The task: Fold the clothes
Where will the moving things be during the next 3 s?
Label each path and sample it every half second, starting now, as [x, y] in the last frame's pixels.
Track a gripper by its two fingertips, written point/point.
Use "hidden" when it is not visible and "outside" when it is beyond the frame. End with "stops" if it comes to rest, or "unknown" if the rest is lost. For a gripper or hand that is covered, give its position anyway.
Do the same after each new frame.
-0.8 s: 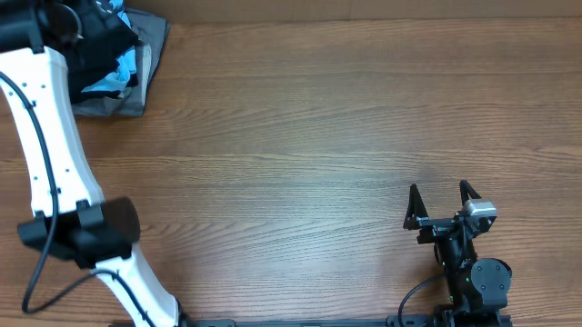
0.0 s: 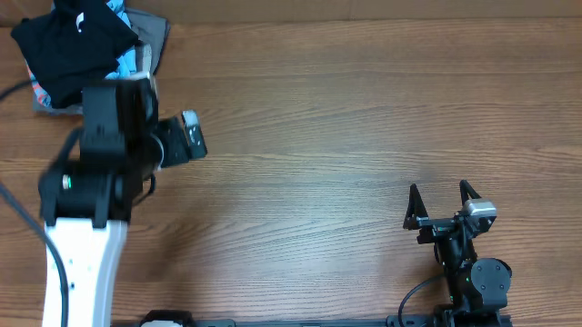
robot's left gripper: [142, 141]/[194, 126] [155, 150]/[206, 149] [152, 177]/[202, 177] [157, 191]/[205, 192] stops

